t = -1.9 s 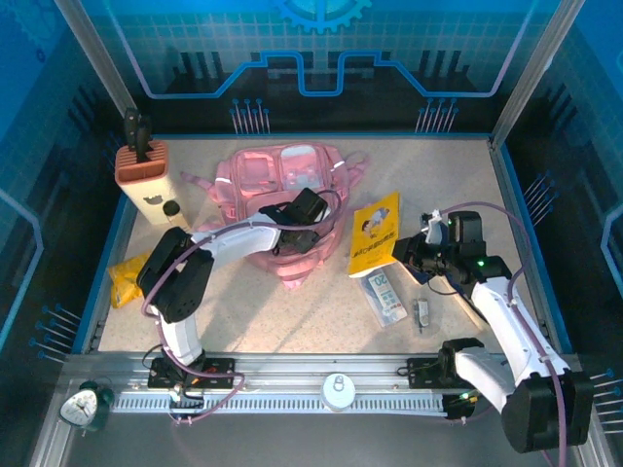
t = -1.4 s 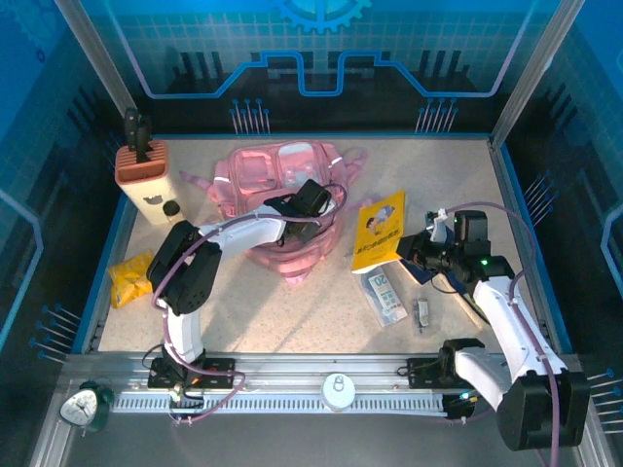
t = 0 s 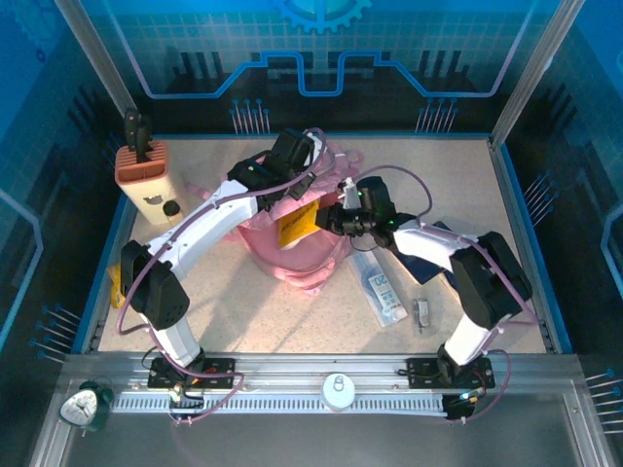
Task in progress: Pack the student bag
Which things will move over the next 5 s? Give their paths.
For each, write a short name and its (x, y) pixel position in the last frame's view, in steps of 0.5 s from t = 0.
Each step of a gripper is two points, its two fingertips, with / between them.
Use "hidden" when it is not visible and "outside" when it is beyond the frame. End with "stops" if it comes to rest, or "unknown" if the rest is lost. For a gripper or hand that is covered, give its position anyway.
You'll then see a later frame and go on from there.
pink backpack: (289, 209) (289, 209) (289, 209) (289, 209) (284, 212) (278, 216) stops
robot's left gripper: (296, 169)/(296, 170) (294, 168)/(294, 168) (293, 169)/(293, 169) (290, 170)/(291, 170) (285, 191)/(286, 191) (290, 214)/(297, 219) (318, 228)/(332, 232) (327, 230)/(343, 233) (320, 233)/(336, 234) (331, 240)/(347, 241) (334, 242)/(350, 242)
robot's right gripper: (313, 220)/(314, 221) (306, 211)/(317, 214) (298, 235)/(308, 236) (309, 226)/(319, 225) (346, 239)/(362, 238) (395, 233)/(421, 244) (411, 223)/(437, 241) (400, 212)/(423, 229) (363, 209)/(386, 220) (410, 206)/(434, 224) (376, 203)/(400, 216)

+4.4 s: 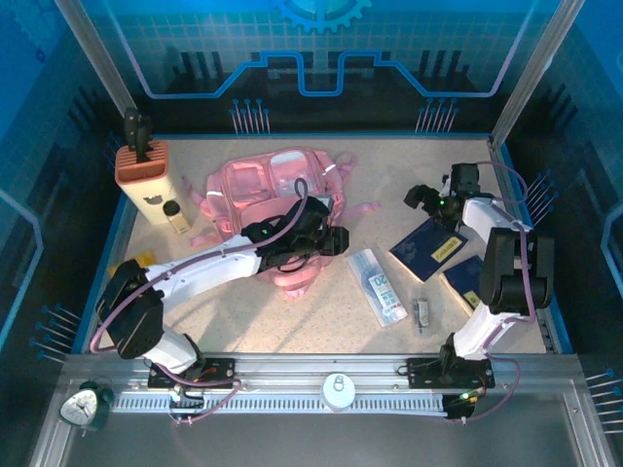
navy book with yellow label: (427, 249) (422, 246) (417, 243) (412, 239) (408, 238) (405, 236) (405, 235) (406, 235) (405, 235) (404, 235) (395, 230)
robot's left gripper: (328, 238)/(344, 238) (333, 242)/(350, 243) (341, 243)/(358, 241) (363, 252)/(379, 248) (369, 246)/(382, 242) (376, 243)/(385, 241) (377, 247)/(384, 246) (377, 247)/(384, 246) (377, 247)/(384, 246) (375, 244)/(385, 242) (335, 216)/(353, 205)
robot's right gripper: (408, 202)/(433, 219) (389, 201)/(413, 216) (387, 210)/(410, 224) (409, 240)/(436, 257) (396, 248)/(421, 262) (400, 252)/(419, 264) (399, 247)/(416, 258) (405, 246)/(416, 254) (410, 251)/(414, 255) (412, 252)/(412, 252) (411, 233)/(411, 233)

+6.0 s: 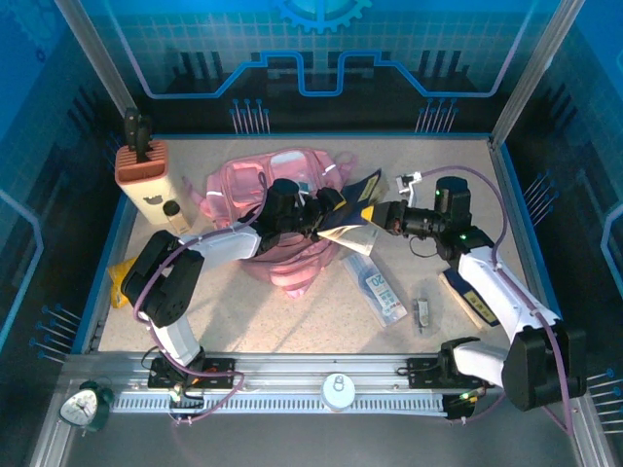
navy book with yellow label: (352, 211) (349, 208) (347, 204) (348, 200) (350, 197) (353, 190) (356, 194) (370, 202) (374, 213) (374, 216) (375, 219)
robot's left gripper: (332, 223)/(344, 202) (333, 212)/(339, 198) (334, 214)/(342, 197) (336, 210)/(337, 208) (343, 205)/(344, 203) (342, 198)/(343, 196) (340, 205)/(341, 203) (306, 215)/(323, 214) (290, 228)/(309, 237) (305, 233)/(320, 243) (312, 246)/(316, 249)
robot's right gripper: (364, 214)/(364, 214) (361, 218)/(361, 218) (369, 220)/(369, 220) (371, 219)/(371, 219) (365, 213)/(375, 228) (364, 203)/(366, 212) (367, 213)/(367, 214) (384, 219)/(385, 220) (388, 230)/(388, 231) stops

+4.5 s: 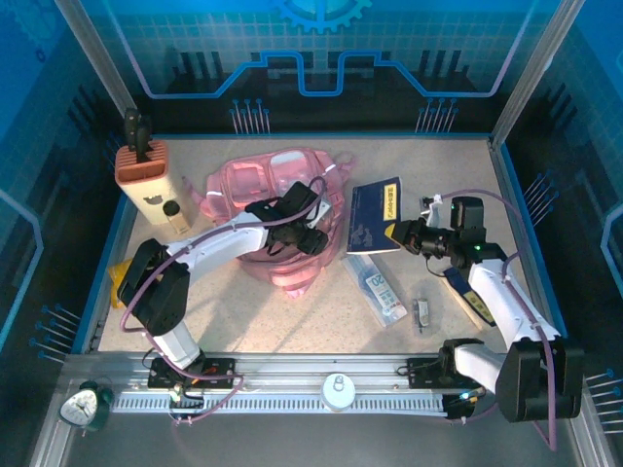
navy book with yellow label: (374, 216) (375, 219) (369, 227) (328, 239) (300, 221) (286, 205) (284, 203) (283, 202) hidden hidden hidden
robot's left gripper: (305, 233)/(319, 243) (312, 246)/(316, 249) (308, 221)/(308, 221) (301, 185)/(301, 185) (299, 175)/(299, 175) (298, 177)/(298, 177) (297, 178)/(297, 178) (295, 198)/(295, 198) (294, 213)/(313, 218) (319, 243)/(348, 247) (333, 252)/(364, 258)
robot's right gripper: (387, 232)/(388, 233) (389, 232)/(390, 233) (384, 240)/(385, 241) (340, 254)/(341, 255) (300, 220)/(305, 223) (298, 229)/(311, 230) (290, 227)/(300, 227) (307, 240)/(325, 237) (353, 237)/(379, 237) (394, 244)/(426, 256) (448, 251)/(473, 276)

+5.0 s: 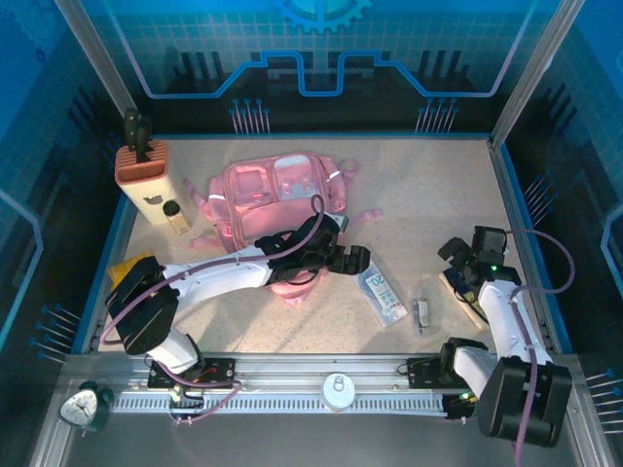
thick navy book with yellow label: (480, 292) (475, 279) (432, 258) (406, 250) (404, 247) (400, 232) (397, 222) (399, 223) (399, 226) stops
small gray stapler: (422, 314) (422, 314) (422, 314) (422, 314) (421, 307) (421, 298) stops
robot's left gripper: (333, 252)/(365, 258) (339, 247)/(370, 253) (325, 243)/(358, 247) (321, 242)/(352, 243) (357, 244)/(378, 244) (365, 246)/(384, 245) (368, 234)/(386, 232) (365, 221)/(385, 220) (371, 243)/(389, 242) (365, 224)/(380, 223) (365, 234)/(377, 232)
robot's right gripper: (450, 251)/(474, 277) (455, 248)/(474, 275) (397, 219)/(420, 238) (388, 237)/(414, 252) (397, 261)/(415, 276) (411, 226)/(427, 244) (406, 212)/(424, 228) (398, 234)/(416, 249) (412, 234)/(425, 247) (407, 242)/(417, 252) (404, 242)/(413, 251)

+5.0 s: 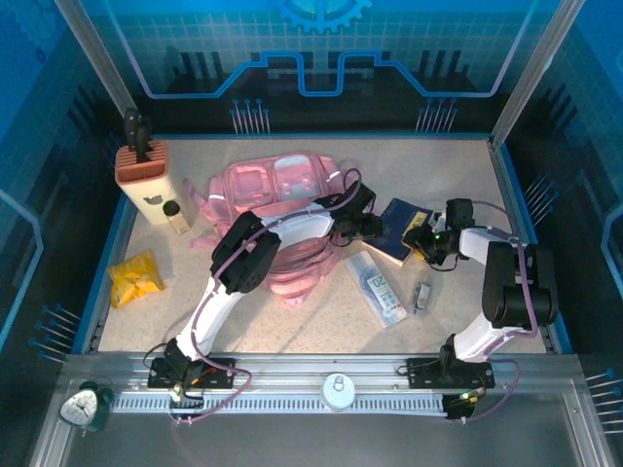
thick navy book with yellow label: (397, 231) (397, 230) (395, 225) (394, 223) (390, 221) (366, 219) (358, 215) (356, 210) (354, 205) (352, 200) (351, 201)
robot's left gripper: (365, 233)/(377, 232) (365, 235)/(376, 234) (365, 235)/(376, 234) (364, 234)/(378, 233) (343, 212)/(363, 206) (336, 214)/(352, 200) (337, 211)/(346, 201) (332, 215)/(345, 199) (334, 204)/(337, 200) (334, 189)/(335, 188) (335, 186)/(336, 185)
robot's right gripper: (404, 242)/(413, 251) (403, 240)/(411, 247) (409, 234)/(413, 238) (411, 233)/(412, 233) (411, 228)/(411, 228) (389, 223)/(389, 223) (381, 219)/(381, 219) (380, 213)/(380, 214) (380, 216)/(380, 216) (374, 211)/(382, 225) (360, 205)/(364, 218)

